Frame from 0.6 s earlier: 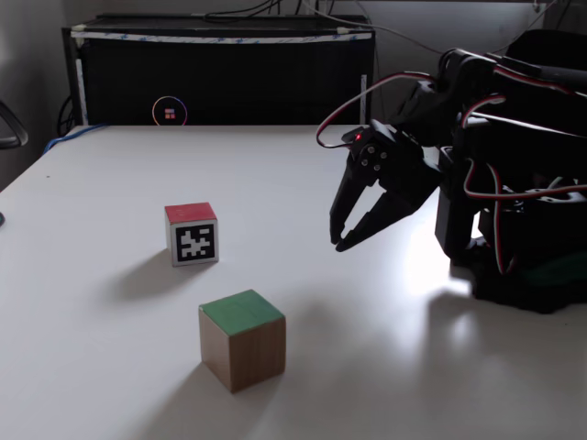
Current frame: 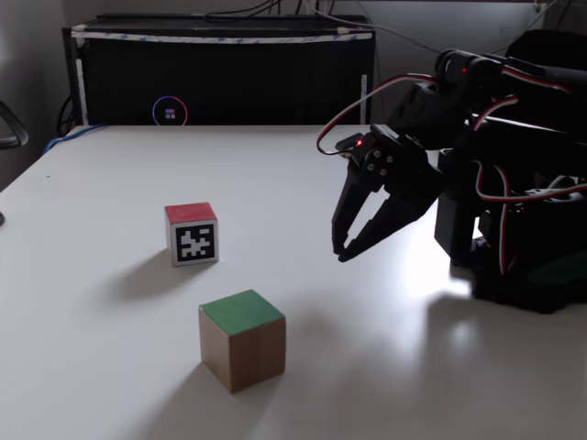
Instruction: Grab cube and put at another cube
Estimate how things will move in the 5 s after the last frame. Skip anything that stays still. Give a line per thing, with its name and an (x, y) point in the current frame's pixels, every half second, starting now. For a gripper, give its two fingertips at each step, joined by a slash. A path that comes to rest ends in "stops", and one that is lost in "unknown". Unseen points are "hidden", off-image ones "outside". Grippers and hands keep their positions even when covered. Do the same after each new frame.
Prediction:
wooden cube with green top: (242, 338) (242, 338) (242, 338) (242, 338) (242, 338) (242, 338) (245, 338) (245, 336) (226, 257) (202, 155) (198, 166)
gripper: (341, 258)/(341, 258) (315, 225)/(315, 225) (298, 224)/(263, 210) (281, 235)/(200, 222) (288, 282)/(200, 291) (284, 309)/(197, 329) (278, 335)/(198, 359) (268, 337)/(216, 352) (223, 226)/(172, 215) (221, 161)/(179, 144) (219, 181)/(179, 167)

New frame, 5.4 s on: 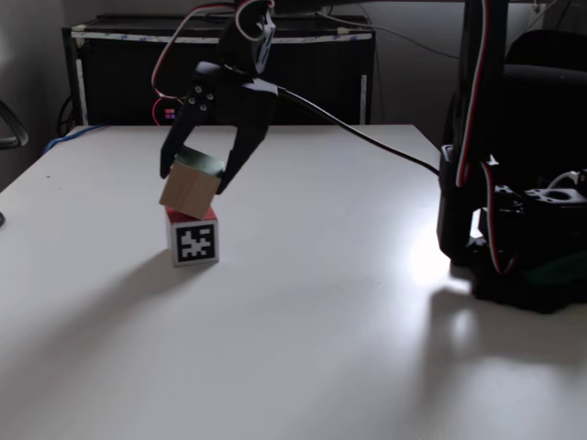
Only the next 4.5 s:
wooden cube with green top: (193, 182) (189, 185) (186, 187) stops
gripper: (212, 193)/(172, 181) (214, 198)/(170, 187) (214, 192)/(171, 181) (219, 187)/(139, 172) (248, 152)/(157, 121) (291, 210)/(284, 204) (322, 255)/(322, 255) (345, 267)/(345, 267) stops

